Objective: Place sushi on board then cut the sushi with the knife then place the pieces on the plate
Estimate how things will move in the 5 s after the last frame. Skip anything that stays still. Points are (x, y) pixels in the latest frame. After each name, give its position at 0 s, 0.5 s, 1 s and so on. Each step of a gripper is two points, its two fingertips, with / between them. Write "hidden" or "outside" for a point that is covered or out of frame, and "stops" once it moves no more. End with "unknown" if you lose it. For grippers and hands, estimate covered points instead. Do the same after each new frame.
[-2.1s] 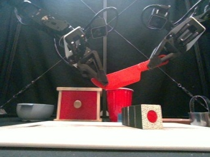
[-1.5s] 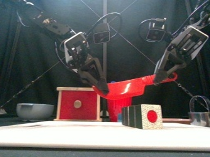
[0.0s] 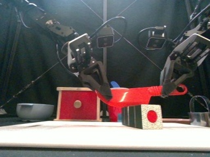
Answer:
red plastic knife: (138, 96) (139, 95) (140, 94) (140, 100) (142, 112) (140, 110) (138, 98) (139, 88) (141, 92) (142, 94) (143, 109)
left gripper: (110, 99)/(109, 98) (112, 99)/(110, 97) (113, 99)/(112, 97) (113, 103)/(112, 102) (112, 114)/(110, 113) (111, 113)/(110, 112) (111, 103)/(110, 102) (113, 94)/(111, 93) (114, 98)/(112, 97) (114, 103)/(113, 102) (110, 114)/(109, 113)
right gripper: (164, 97)/(162, 95) (165, 95)/(163, 93) (166, 95)/(164, 93) (166, 101)/(165, 99) (166, 115)/(165, 113) (163, 113)/(161, 111) (162, 99)/(161, 97) (165, 86)/(164, 84) (169, 88)/(167, 87) (170, 91)/(168, 89) (172, 111)/(170, 109)

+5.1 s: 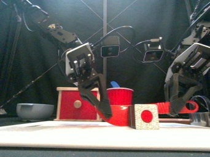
red plastic knife: (144, 113) (143, 100) (145, 97) (146, 95) (148, 93) (149, 93) (148, 92) (148, 91) (148, 92) (149, 93) (150, 98)
left gripper: (109, 117)/(108, 116) (110, 107)/(109, 106) (111, 103)/(109, 102) (111, 99)/(110, 98) (111, 96)/(110, 95) (111, 96)/(110, 95) (111, 97)/(110, 96) (112, 97)/(110, 96) (112, 97)/(110, 96) (111, 97)/(110, 96) (111, 102)/(109, 100)
right gripper: (173, 116)/(171, 114) (173, 100)/(171, 98) (176, 97)/(174, 95) (179, 94)/(176, 93) (182, 93)/(179, 92) (183, 95)/(180, 93) (181, 91)/(178, 90) (181, 91)/(178, 90) (182, 92)/(179, 91) (182, 93)/(179, 92) (183, 100)/(180, 98)

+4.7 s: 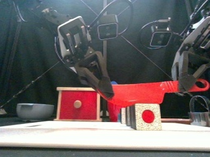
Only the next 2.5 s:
red plastic knife: (149, 93) (151, 101) (152, 112) (155, 104) (161, 80) (194, 68)
toy sushi piece with red dot: (147, 117) (147, 117) (149, 117) (151, 117) stops
left gripper: (111, 97)/(110, 96) (111, 105)/(109, 104) (106, 115)/(105, 114) (106, 108)/(105, 106) (108, 80)/(107, 81) (115, 54)/(116, 65)
right gripper: (182, 94)/(179, 92) (184, 104)/(181, 103) (188, 116)/(185, 114) (193, 108)/(189, 106) (193, 87)/(189, 86) outside

